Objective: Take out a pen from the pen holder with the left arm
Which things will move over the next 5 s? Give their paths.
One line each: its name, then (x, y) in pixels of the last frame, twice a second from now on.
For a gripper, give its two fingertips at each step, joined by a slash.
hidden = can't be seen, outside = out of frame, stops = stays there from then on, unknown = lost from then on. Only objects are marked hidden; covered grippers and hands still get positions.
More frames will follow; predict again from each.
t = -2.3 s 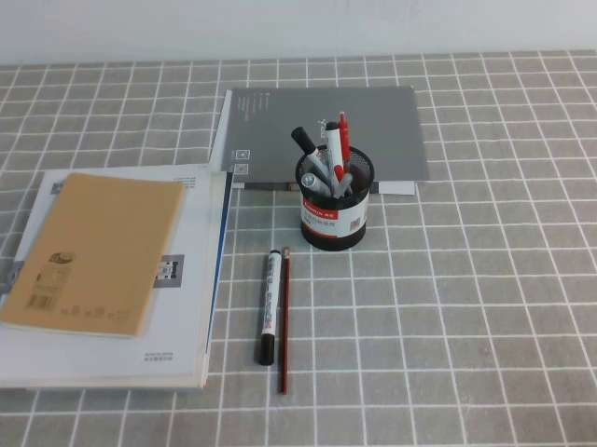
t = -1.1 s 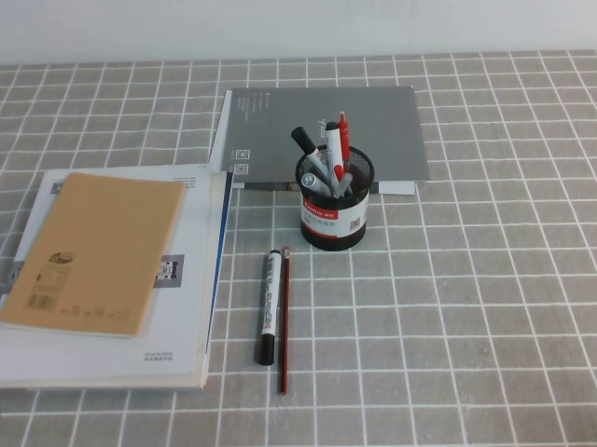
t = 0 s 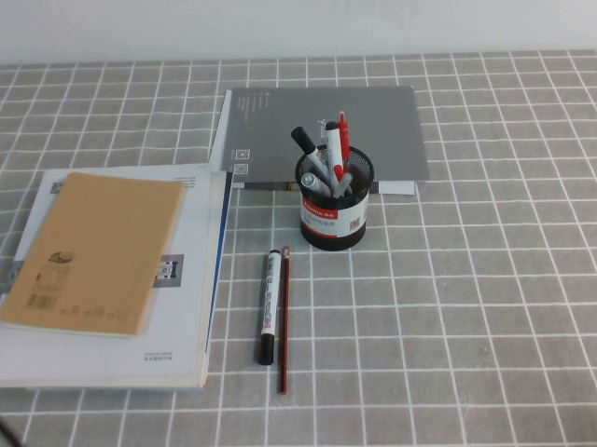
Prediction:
white pen: (327, 202) (327, 202) (327, 202) (327, 202) (327, 202) (328, 199) (331, 181) (334, 163) (233, 99) (225, 322) (282, 365)
black mesh pen holder: (334, 198) (334, 198) (334, 198) (334, 198) (334, 198) (335, 198) (341, 196) (347, 195) stops
black robot gripper: outside (23, 216)/(86, 197) (211, 174)/(266, 199) (261, 181)/(307, 204) (292, 177)/(332, 196) (307, 162)/(342, 177) (315, 133)/(341, 147) (322, 104)/(340, 118) (205, 35)/(231, 43) (227, 259)/(257, 270) (273, 291)/(300, 299)

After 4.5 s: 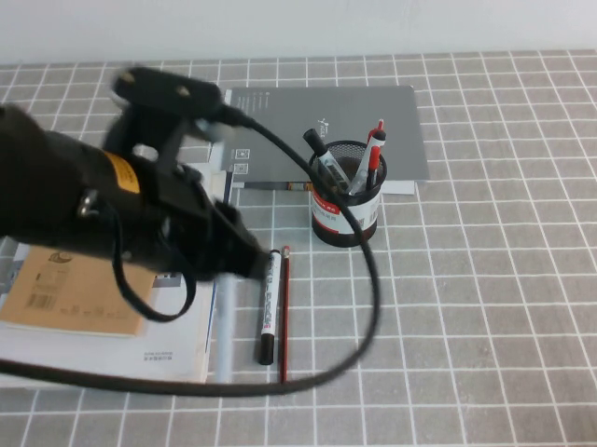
white pen: (225, 322) (282, 365) (262, 316) (250, 300) stops
black robot gripper: (227, 259)/(257, 270) (273, 291)/(300, 299) (259, 252)/(282, 253) (245, 241)/(267, 241) (235, 227)/(262, 227) (165, 246)/(201, 244) (79, 274)/(126, 270) (33, 324)/(79, 320) (5, 354)/(51, 350) outside outside

